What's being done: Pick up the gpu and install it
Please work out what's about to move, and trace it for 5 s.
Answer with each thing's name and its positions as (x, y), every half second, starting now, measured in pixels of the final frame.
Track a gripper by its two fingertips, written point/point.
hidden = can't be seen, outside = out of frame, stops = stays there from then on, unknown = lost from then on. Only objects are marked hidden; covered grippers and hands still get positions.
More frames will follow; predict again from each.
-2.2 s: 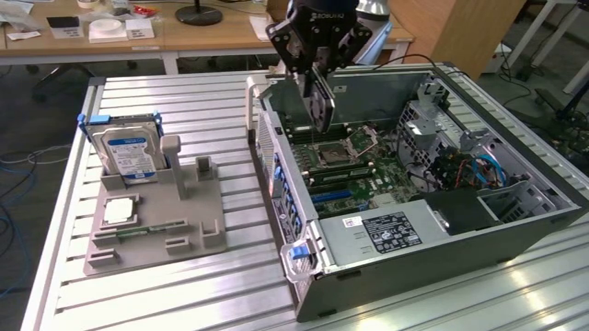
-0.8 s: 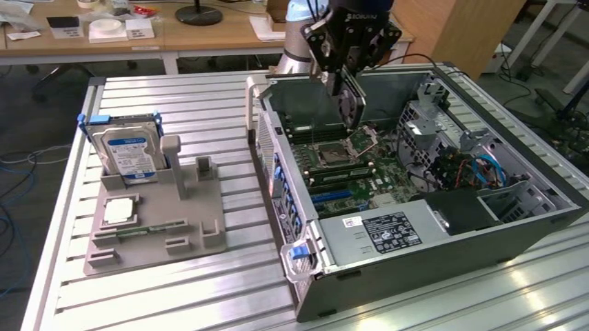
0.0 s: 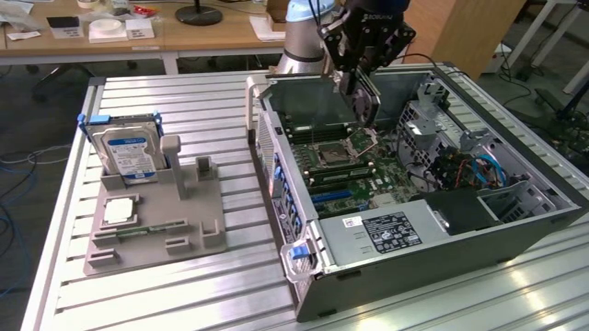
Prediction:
graphics card: (361, 91) (363, 91) (366, 91) (370, 91) (375, 91) (380, 90) (385, 90) (392, 89) stops
gripper: (357, 89)/(346, 91) (362, 89)/(351, 90) (362, 89)/(351, 90) (362, 89)/(351, 90) (362, 89)/(351, 90) (369, 89)/(358, 90) (380, 88)/(369, 89) (389, 87)/(379, 88) stops

